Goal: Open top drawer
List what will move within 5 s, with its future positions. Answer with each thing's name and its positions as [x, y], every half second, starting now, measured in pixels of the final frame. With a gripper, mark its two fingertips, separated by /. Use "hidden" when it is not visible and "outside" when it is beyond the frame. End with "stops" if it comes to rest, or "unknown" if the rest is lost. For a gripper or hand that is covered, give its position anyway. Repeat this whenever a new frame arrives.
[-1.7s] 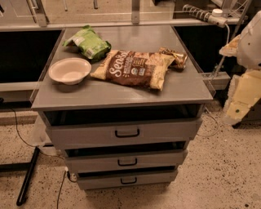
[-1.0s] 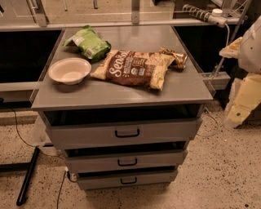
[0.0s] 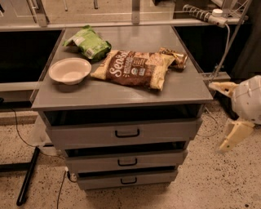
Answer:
gray drawer with black handle: [124, 127] [124, 127] [124, 127] [124, 127] [124, 127] [124, 127] [124, 127] [124, 127] [124, 128] [124, 130] [124, 132]
robot gripper: [209, 85]/[218, 152] [207, 85]/[218, 152] [200, 91]/[209, 155] [190, 100]/[197, 160] [179, 109]/[184, 165] [176, 109]/[180, 162] [172, 109]/[175, 160] [169, 110]/[170, 155] [167, 115]/[167, 144] [165, 121]/[165, 136] [166, 125]/[165, 137]

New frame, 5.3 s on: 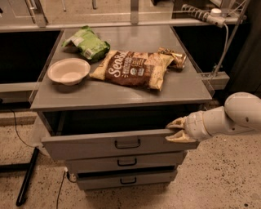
gray drawer with black handle: [124, 133] [124, 133] [124, 132] [125, 133] [125, 135] [124, 136] [124, 139] [124, 139] [124, 138] [124, 138] [124, 141]
robot gripper: [166, 127]/[166, 138] [167, 125]/[167, 142] [168, 123]/[168, 146] [168, 123]/[169, 148] [169, 127]/[170, 147] [170, 131]/[171, 146] [170, 136]/[171, 150] [170, 135]/[172, 149] [170, 135]/[172, 149] [175, 127]/[177, 164] [175, 134]/[177, 165]

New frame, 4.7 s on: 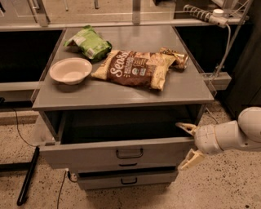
gray drawer with black handle: [124, 138] [124, 143] [124, 146] [124, 148] [124, 148] [124, 149] [124, 149] [124, 153] [124, 155] [123, 157] [123, 158]
robot gripper: [176, 124]/[179, 169] [174, 139]/[177, 163] [175, 148]/[177, 165] [177, 152]/[179, 168] [177, 152]/[179, 169] [178, 147]/[185, 181] [179, 142]/[190, 193] [182, 153]/[187, 187] [182, 163]/[185, 183] [182, 167]/[186, 186] [183, 170]/[186, 188]

